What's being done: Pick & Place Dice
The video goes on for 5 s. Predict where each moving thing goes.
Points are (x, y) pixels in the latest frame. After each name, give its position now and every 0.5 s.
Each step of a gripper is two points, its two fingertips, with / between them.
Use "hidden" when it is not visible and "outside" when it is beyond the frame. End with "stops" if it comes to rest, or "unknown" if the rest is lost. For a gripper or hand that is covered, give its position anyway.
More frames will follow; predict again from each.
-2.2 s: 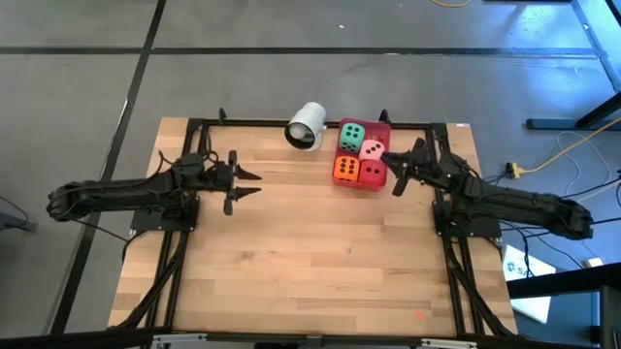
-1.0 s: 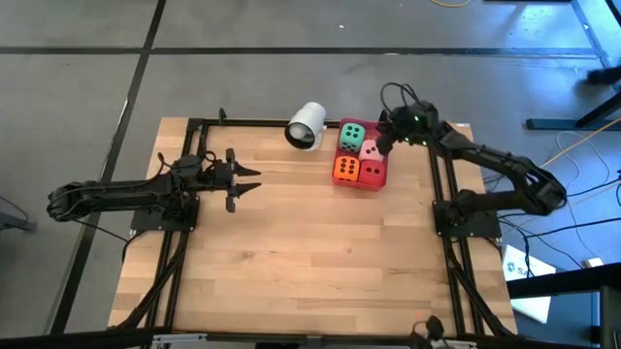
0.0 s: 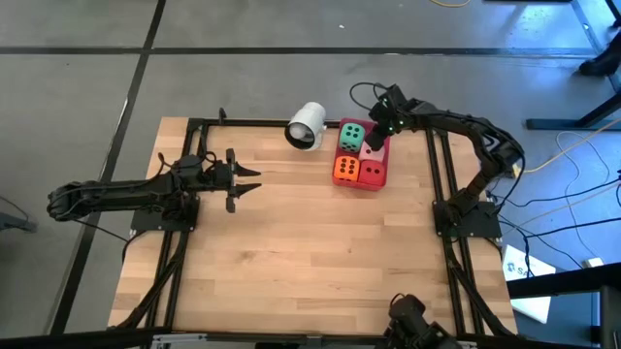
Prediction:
robot's left gripper: (261, 173)/(261, 182) (261, 173)/(261, 182) (261, 173)/(261, 182) (261, 173)/(261, 182) (261, 173)/(261, 182) (261, 173)/(261, 182) (261, 173)/(261, 182) (261, 174)/(261, 183) (265, 185)/(265, 193) (268, 194)/(266, 202) (272, 187)/(272, 195)
robot's right gripper: (371, 133)/(373, 131) (371, 139)/(373, 137) (371, 140)/(373, 137) (370, 136)/(374, 132) (364, 123)/(368, 118) (356, 119)/(360, 114) (359, 121)/(362, 116) (388, 178)/(386, 170) (393, 218)/(389, 209) (384, 252)/(381, 245) (381, 260)/(378, 252)

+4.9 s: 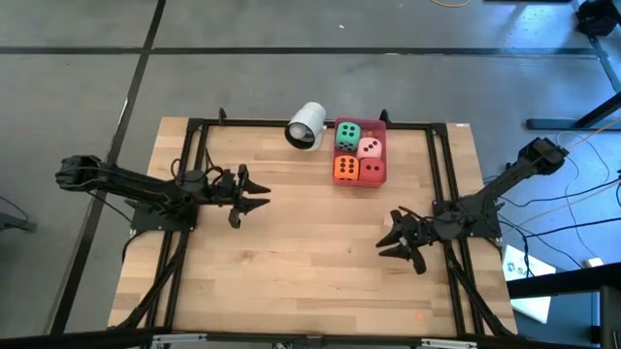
robot's left gripper: (271, 191)/(270, 200) (277, 184)/(277, 191) (300, 198)/(300, 206) (321, 233)/(320, 243) (319, 249)/(317, 260) (319, 251)/(316, 262) (318, 252)/(316, 262) stops
robot's right gripper: (379, 254)/(376, 246) (402, 280)/(398, 271) (428, 316)/(423, 306) (428, 315)/(424, 306) (423, 324)/(418, 315) (422, 321)/(418, 312) (423, 316)/(418, 307) (415, 307)/(411, 299) (413, 302)/(409, 295) (413, 301)/(411, 298) (409, 294)/(407, 290)

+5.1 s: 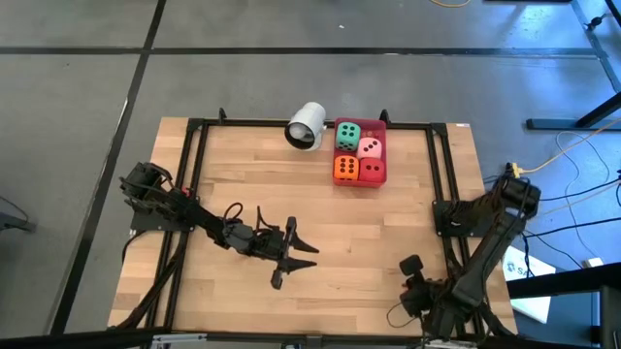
small orange die: hidden hidden (350, 241) (330, 237) (325, 234) (323, 234) (323, 234) (323, 233) (323, 232) (322, 231) (319, 216)
robot's left gripper: (317, 255)/(315, 265) (320, 235)/(320, 245) (324, 232)/(324, 240) (324, 239)/(322, 245) (325, 236)/(323, 242) (326, 234)/(323, 240) (325, 235)/(323, 240) (324, 238)/(323, 240) (324, 239)/(323, 240) (323, 238)/(323, 239) (323, 231)/(323, 233)
robot's right gripper: (405, 289)/(404, 286) (377, 252)/(376, 248) (350, 242)/(350, 238) (330, 237)/(331, 233) (324, 234)/(324, 231) (323, 233)/(323, 229) (322, 234)/(322, 231) (322, 236)/(322, 232) (322, 238)/(322, 231) (323, 231)/(324, 223) (338, 221)/(342, 201)

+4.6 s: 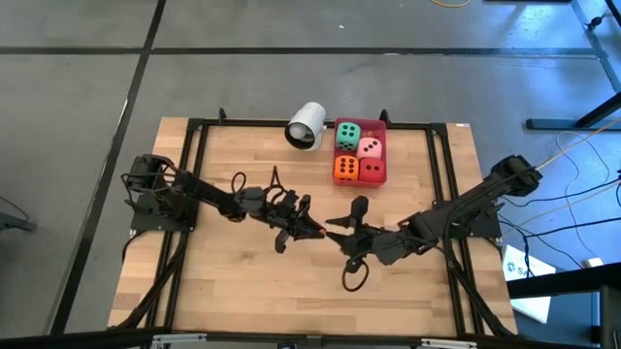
small orange die: (322, 231) (318, 213) (312, 192) (305, 179) (312, 173) (316, 174) (322, 181) (322, 194) stops
robot's left gripper: (323, 237)/(322, 239) (324, 228)/(323, 229) (315, 193)/(315, 195) (306, 178)/(306, 180) (313, 171)/(313, 173) (317, 166)/(317, 168) (324, 178)/(324, 180) (323, 191)/(323, 193) (321, 191)/(321, 193) stops
robot's right gripper: (324, 231)/(325, 220) (341, 219)/(346, 197) (371, 201)/(376, 182) (383, 192)/(388, 175) (388, 196)/(390, 180) (387, 189)/(389, 176) (368, 192)/(368, 182) (345, 200)/(343, 192) (320, 205)/(317, 195) (319, 200)/(315, 190) (318, 197)/(316, 189)

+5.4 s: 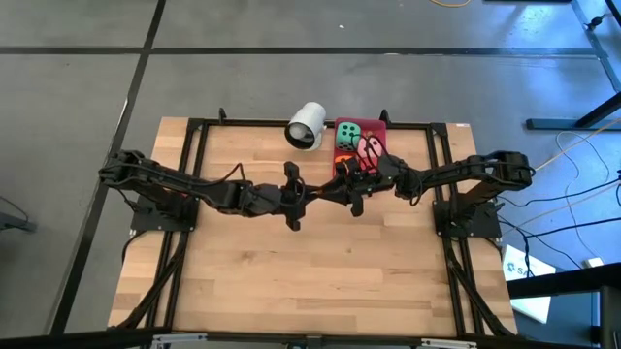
small orange die: (319, 192) (319, 193) (320, 194) (329, 187) (356, 174) (373, 167) (375, 151) hidden hidden hidden hidden
robot's left gripper: (320, 189)/(320, 191) (319, 193)/(319, 194) (320, 196)/(320, 204) (314, 193)/(314, 208) (287, 194)/(287, 210) (275, 203)/(274, 218) (273, 204)/(272, 218) (273, 197)/(273, 212) (273, 184)/(275, 198) (273, 170)/(276, 183) (274, 171)/(276, 184)
robot's right gripper: (318, 196)/(316, 190) (317, 194)/(317, 192) (318, 196)/(317, 193) (322, 194)/(321, 191) (357, 172)/(357, 168) (370, 175)/(371, 172) (375, 151)/(376, 149) (368, 134)/(369, 132) (366, 124)/(367, 122) stops

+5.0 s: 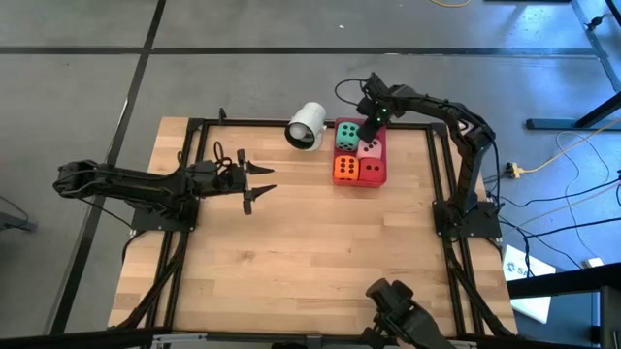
robot's left gripper: (274, 171)/(276, 184) (274, 171)/(276, 184) (274, 171)/(276, 184) (274, 171)/(276, 185) (274, 171)/(276, 185) (274, 171)/(276, 185) (263, 164)/(265, 177) (238, 174)/(238, 176) (227, 180)/(227, 180) (233, 184)/(233, 184) (240, 187)/(240, 188)
robot's right gripper: (368, 128)/(369, 126) (368, 134)/(369, 133) (368, 135)/(369, 133) (367, 135)/(370, 132) (366, 135)/(370, 130) (367, 133)/(373, 125) (364, 125)/(366, 121) (364, 130)/(364, 130) (389, 149)/(389, 149) (410, 169)/(410, 169) (417, 175)/(417, 175)

